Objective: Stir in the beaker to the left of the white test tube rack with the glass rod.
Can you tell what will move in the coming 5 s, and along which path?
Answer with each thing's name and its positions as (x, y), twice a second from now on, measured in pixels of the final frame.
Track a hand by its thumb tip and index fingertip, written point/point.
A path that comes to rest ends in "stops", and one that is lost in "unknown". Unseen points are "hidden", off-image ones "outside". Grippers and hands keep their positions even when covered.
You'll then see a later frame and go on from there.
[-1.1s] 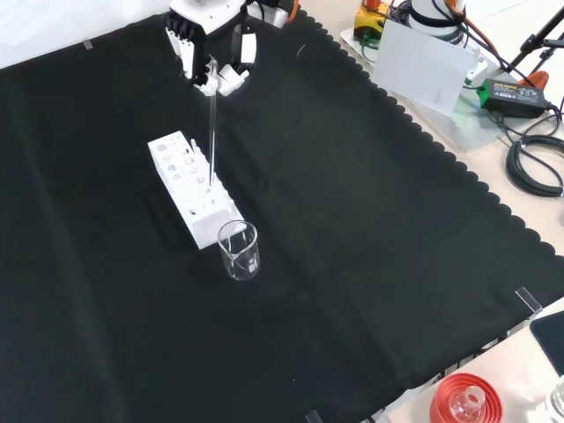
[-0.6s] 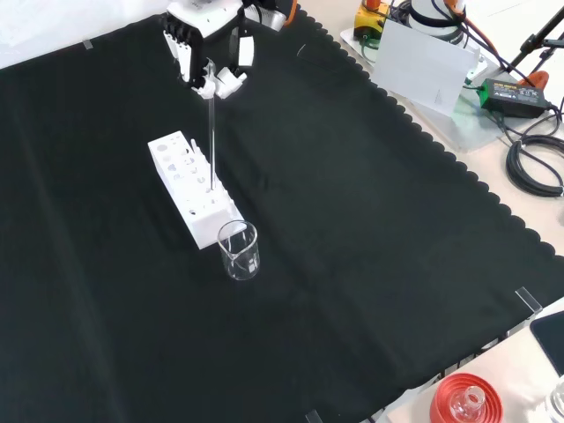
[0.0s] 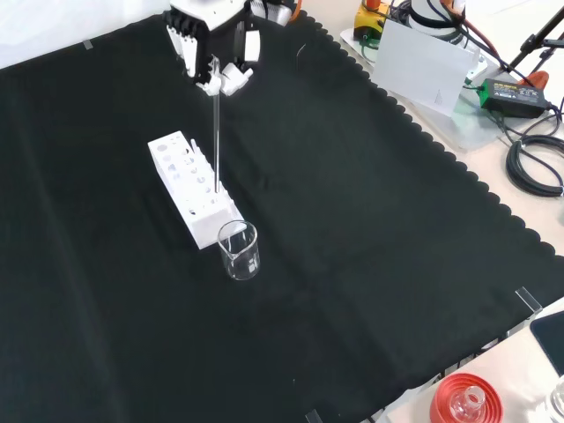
glass rod: (216, 125) (228, 139) (239, 152) (243, 160) (242, 164) (238, 170) (231, 177) (224, 185) (229, 188) (230, 192) (226, 197)
five-fingered robot hand: (221, 84)/(211, 87) (233, 98)/(222, 102) (245, 112)/(234, 117) (248, 121)/(238, 125) (247, 125)/(236, 130) (243, 131)/(233, 136) (236, 141)/(226, 147) (229, 152)/(219, 158) (232, 154)/(223, 160) (232, 158)/(223, 165) (227, 164)/(218, 171)

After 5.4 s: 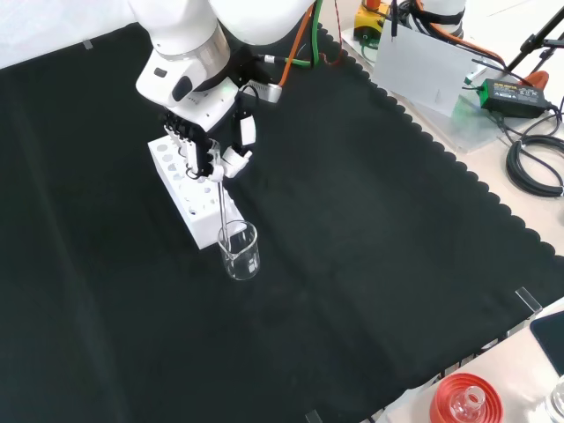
glass rod: (222, 200) (227, 196) (232, 191) (234, 187) (236, 186) (238, 186) (238, 192) (234, 197) (224, 192) (235, 194) (239, 198)
five-fingered robot hand: (223, 168)/(214, 175) (229, 163)/(220, 170) (235, 157)/(226, 164) (237, 151)/(228, 158) (239, 149)/(230, 155) (241, 149)/(232, 156) (242, 158)/(232, 165) (236, 165)/(227, 172) (226, 159)/(217, 166) (237, 161)/(228, 168) (241, 167)/(232, 174)

